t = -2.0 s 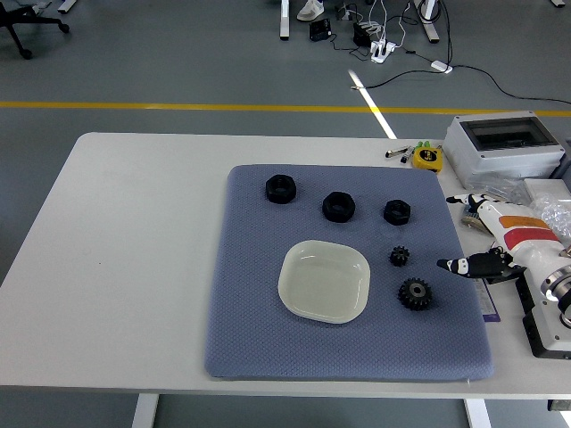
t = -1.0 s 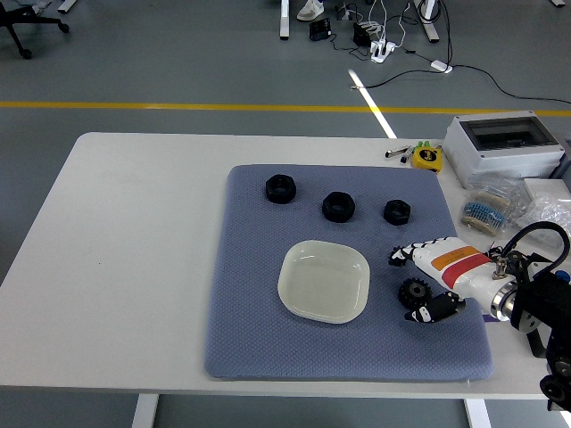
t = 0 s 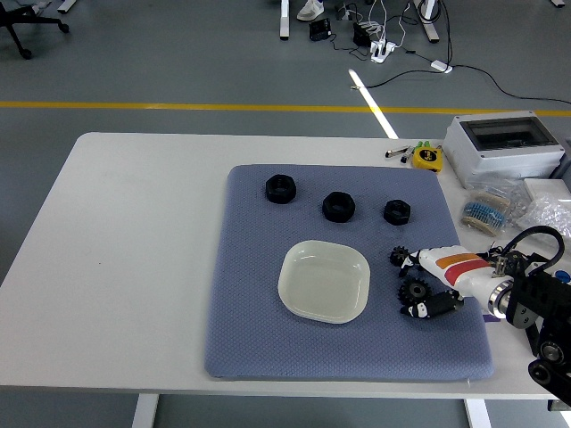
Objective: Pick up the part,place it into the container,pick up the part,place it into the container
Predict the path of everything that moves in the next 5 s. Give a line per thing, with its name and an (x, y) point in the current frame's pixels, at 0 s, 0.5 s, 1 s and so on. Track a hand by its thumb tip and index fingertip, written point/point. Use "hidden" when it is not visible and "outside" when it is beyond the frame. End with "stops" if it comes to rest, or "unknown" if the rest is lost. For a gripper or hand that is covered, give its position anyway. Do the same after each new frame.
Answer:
large black gear: (415, 293) (415, 293) (415, 294) (412, 293) (406, 288) (382, 272) (333, 274) (317, 291) stops
five-fingered robot hand: (400, 310)/(401, 276) (408, 312)/(408, 275) (409, 314)/(412, 279) (406, 310)/(412, 279) (399, 305)/(406, 272) (376, 292)/(381, 255) (331, 293)/(332, 254) (323, 296)/(312, 253) (332, 262)/(327, 197) (382, 250)/(391, 209) (388, 262)/(397, 225)

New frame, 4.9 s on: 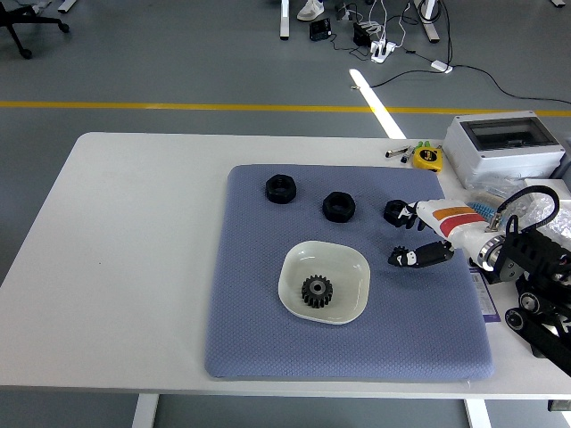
small black gear: (400, 256) (400, 256) (400, 256) (400, 256) (395, 254) (369, 253) (331, 267) (312, 284) (314, 285) stops
five-fingered robot hand: (388, 260)/(397, 223) (388, 267)/(398, 235) (389, 266)/(400, 243) (390, 264)/(401, 248) (385, 262)/(395, 245) (359, 262)/(368, 244) (321, 280)/(328, 259) (303, 298)/(308, 276) (305, 299)/(310, 275) (311, 294)/(313, 268) (316, 251)/(325, 212)

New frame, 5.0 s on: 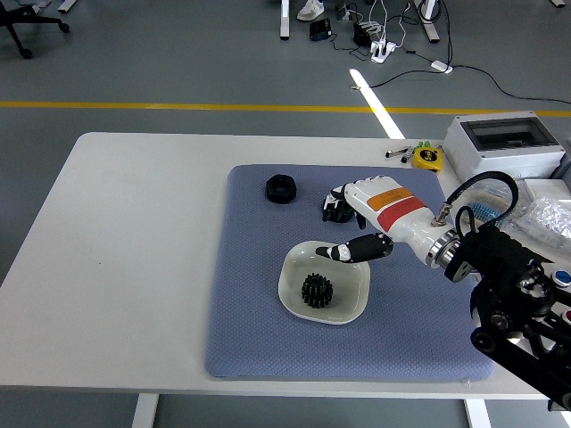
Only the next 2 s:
five-fingered robot hand: (316, 251)/(325, 212) (390, 166)/(402, 123) (490, 161)/(468, 158) (503, 166)/(482, 163) (510, 169)/(490, 167)

